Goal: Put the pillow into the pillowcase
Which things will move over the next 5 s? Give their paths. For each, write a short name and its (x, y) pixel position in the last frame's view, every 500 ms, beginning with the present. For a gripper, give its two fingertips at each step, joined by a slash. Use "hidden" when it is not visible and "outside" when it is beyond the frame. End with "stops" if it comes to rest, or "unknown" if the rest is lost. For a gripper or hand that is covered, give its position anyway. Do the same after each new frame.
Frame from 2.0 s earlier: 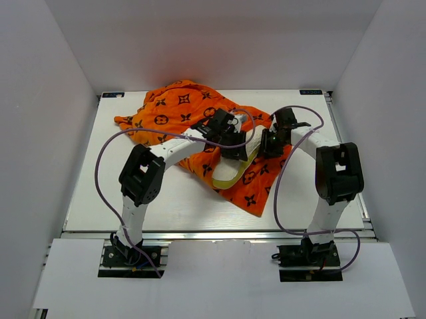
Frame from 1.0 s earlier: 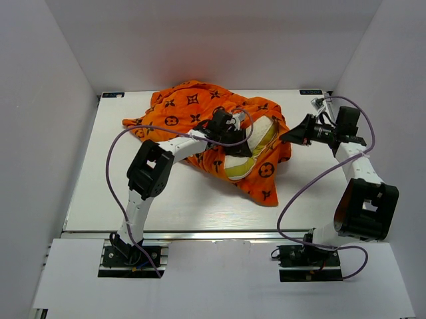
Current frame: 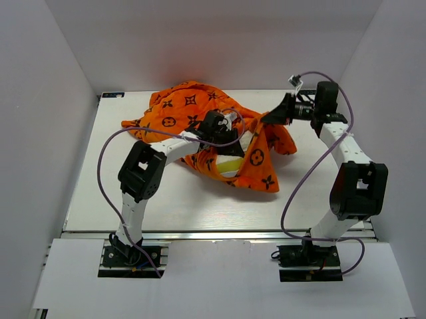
orange patterned pillowcase: (211, 132) (211, 134) (210, 135) (211, 127) (211, 122) (207, 121) (202, 120) (203, 122) (207, 126) stops
white pillow with yellow edge: (218, 140) (220, 143) (221, 144) (222, 136) (219, 129) (211, 124) (203, 120) (205, 122) (211, 127) (216, 130) (216, 130)
robot's left gripper: (237, 156)/(243, 155) (220, 114)/(226, 114) (229, 178)/(229, 178) (243, 162)/(243, 162) (238, 145)/(238, 145) (236, 125)/(236, 125) (231, 124)/(231, 124) (226, 131)/(226, 131) (213, 105)/(219, 98) (229, 136)/(235, 135) (230, 147)/(237, 145)
robot's right gripper: (261, 119)/(261, 119) (267, 138)/(267, 138) (266, 137)/(266, 137) (265, 134)/(265, 134) (263, 137)/(263, 137) (242, 138)/(242, 138) (228, 110)/(228, 110) (209, 150)/(209, 150) (253, 138)/(253, 138) (263, 134)/(268, 131) (246, 149)/(256, 142)

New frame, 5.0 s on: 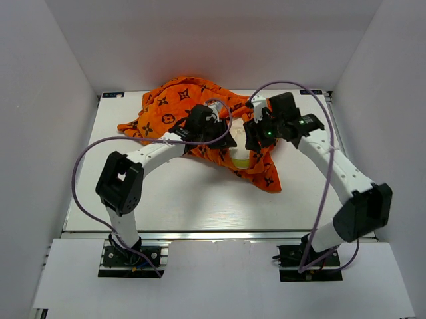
orange patterned pillowcase: (208, 128) (208, 128) (208, 128) (211, 125) (214, 125) (218, 126) (218, 126) (218, 126) (219, 126) (224, 127) (224, 128)
robot's left gripper: (230, 146)/(236, 145) (232, 151)/(238, 149) (233, 152)/(239, 150) (246, 140)/(249, 138) (240, 142)/(246, 137) (210, 100)/(217, 97) (211, 151)/(218, 148) (203, 154)/(211, 152) (190, 161)/(198, 158) (188, 163)/(196, 159) (170, 147)/(183, 142)
robot's right gripper: (246, 147)/(255, 140) (246, 147)/(256, 141) (250, 146)/(250, 146) (227, 151)/(227, 151) (241, 114)/(243, 110) (264, 151)/(273, 137) (243, 137)/(257, 129) (235, 130)/(249, 131) (227, 122)/(227, 122) (271, 103)/(273, 104) (269, 141)/(282, 122)

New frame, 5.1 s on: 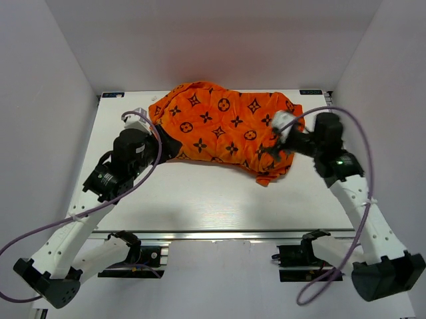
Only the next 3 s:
orange patterned pillowcase: (224, 128) (224, 128) (224, 128) (217, 146) (203, 154) (194, 155) (190, 153)
robot's left gripper: (167, 147)/(181, 143) (150, 159)/(163, 153) (143, 165)/(155, 158) (138, 163)/(150, 157) (117, 147)/(129, 141) (134, 147)/(147, 142) (150, 150)/(170, 142)
robot's right gripper: (258, 147)/(269, 124) (219, 164)/(223, 144) (212, 147)/(212, 143) (198, 138)/(198, 138) (228, 64)/(243, 51) (253, 99)/(267, 85) (220, 151)/(230, 136)

